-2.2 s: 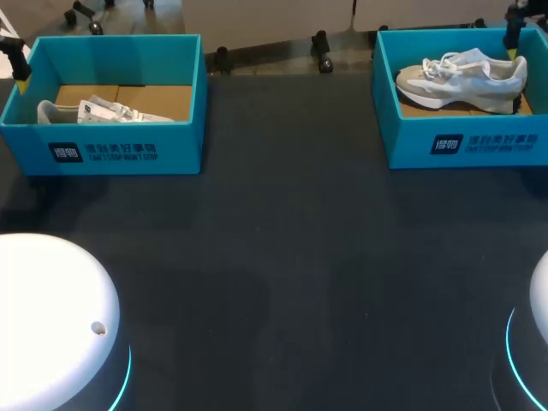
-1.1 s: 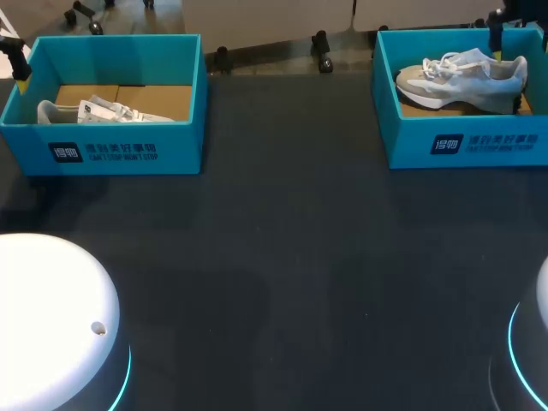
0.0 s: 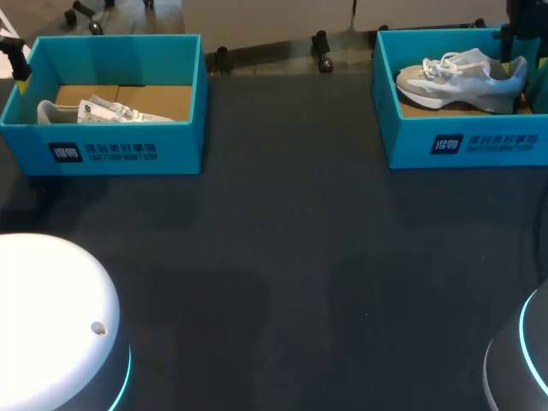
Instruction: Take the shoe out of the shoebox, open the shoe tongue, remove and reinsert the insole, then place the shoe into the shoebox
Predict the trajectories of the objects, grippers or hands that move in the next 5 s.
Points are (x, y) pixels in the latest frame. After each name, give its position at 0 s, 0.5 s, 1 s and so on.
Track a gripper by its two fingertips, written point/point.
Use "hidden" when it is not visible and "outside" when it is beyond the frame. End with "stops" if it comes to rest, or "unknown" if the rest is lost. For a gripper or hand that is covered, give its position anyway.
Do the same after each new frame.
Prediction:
white and beige sneaker: (464, 82) (464, 82) (464, 82) (464, 82) (463, 82) (461, 82) (460, 82) (458, 78) (463, 64) (474, 41) (471, 28)
robot's right gripper: (510, 71)/(534, 67) (508, 75)/(532, 72) (504, 82)/(533, 79) (497, 89)/(527, 87) (498, 92)/(524, 91) (500, 92)/(522, 91) (495, 92)/(521, 91) (506, 89)/(513, 88) (520, 68)/(527, 67) (542, 42)/outside (546, 19)/outside

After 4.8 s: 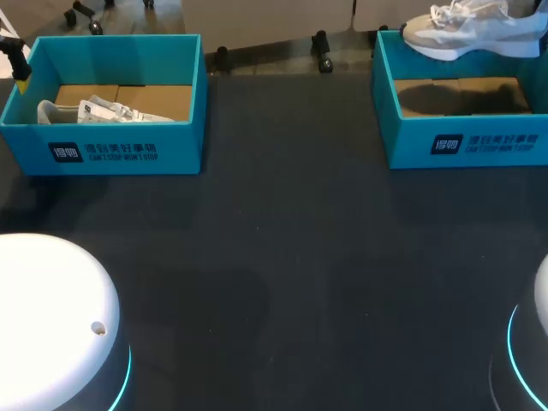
white and beige sneaker: (478, 30) (460, 25) (442, 21) (416, 34) (378, 75) (350, 115) (336, 148) (333, 161) (320, 188) (306, 219) (300, 234)
robot's right gripper: (546, 27)/outside outside (538, 5)/(546, 4) (486, 29)/(496, 27) (453, 72)/(462, 70) (437, 118)/(447, 116) (419, 155)/(429, 154) (417, 164)/(427, 163) (407, 184)/(416, 184) (386, 231)/(395, 231) (384, 237)/(393, 237)

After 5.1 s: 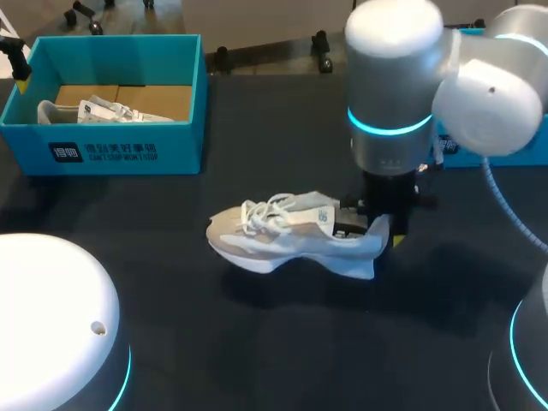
white and beige sneaker: (300, 236) (286, 258) (285, 273) (289, 282) stops
robot's right gripper: (382, 244)/(391, 244) (366, 265)/(374, 265) (361, 281)/(369, 282) (366, 289)/(374, 289) (356, 285)/(379, 286) (345, 264)/(394, 271) (363, 243)/(412, 239) (386, 243)/(426, 234) (410, 239)/(435, 226) (425, 250)/(438, 222) (425, 277)/(437, 240)

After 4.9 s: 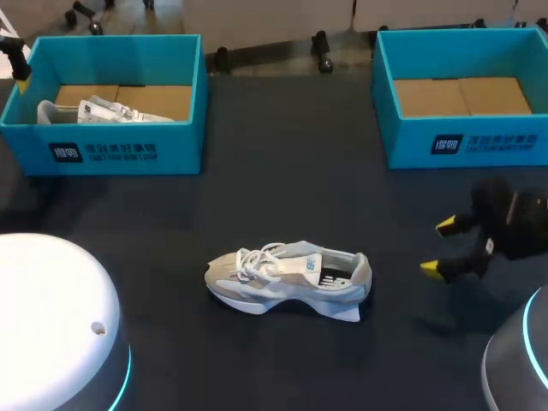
robot's right gripper: (426, 268)/(439, 233) (434, 282)/(439, 242) (436, 290)/(439, 246) (445, 305)/(448, 264) (440, 306)/(442, 265) (415, 314)/(421, 273) (397, 315)/(406, 275) (377, 312)/(385, 273) (363, 312)/(371, 273) (351, 310)/(359, 271) (345, 309)/(352, 270)

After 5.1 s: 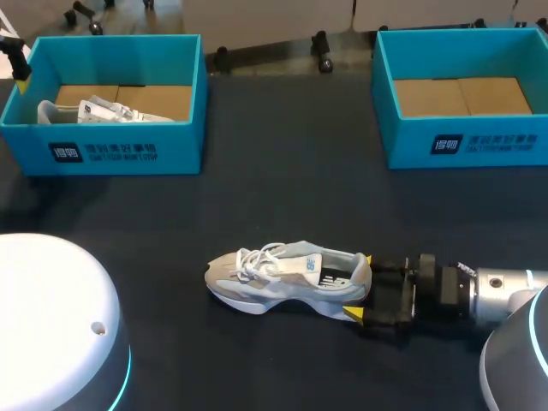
robot's left gripper: (20, 89)/outside (20, 89)/outside (20, 89)/outside (20, 89)/outside (20, 89)/outside (20, 89)/outside (20, 89)/outside (20, 89)/outside (46, 103)/outside (47, 117)/outside (60, 139)/(28, 168)
robot's right gripper: (344, 309)/(351, 270) (340, 307)/(346, 268) (336, 306)/(342, 268) (333, 305)/(337, 270) (343, 299)/(342, 265) stops

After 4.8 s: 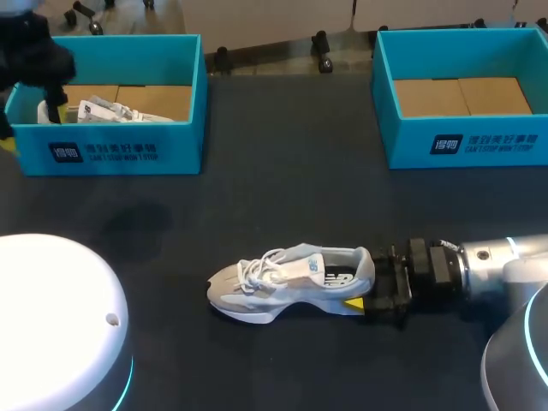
robot's left gripper: (54, 125)/(15, 151) (78, 173)/(66, 207) (89, 176)/(107, 207) (116, 207)/(158, 224) (177, 231)/(232, 232) (195, 233)/(250, 230) (236, 249)/(289, 250) (275, 252)/(325, 253) (288, 255)/(334, 261) (282, 258)/(325, 269) (271, 258)/(309, 273)

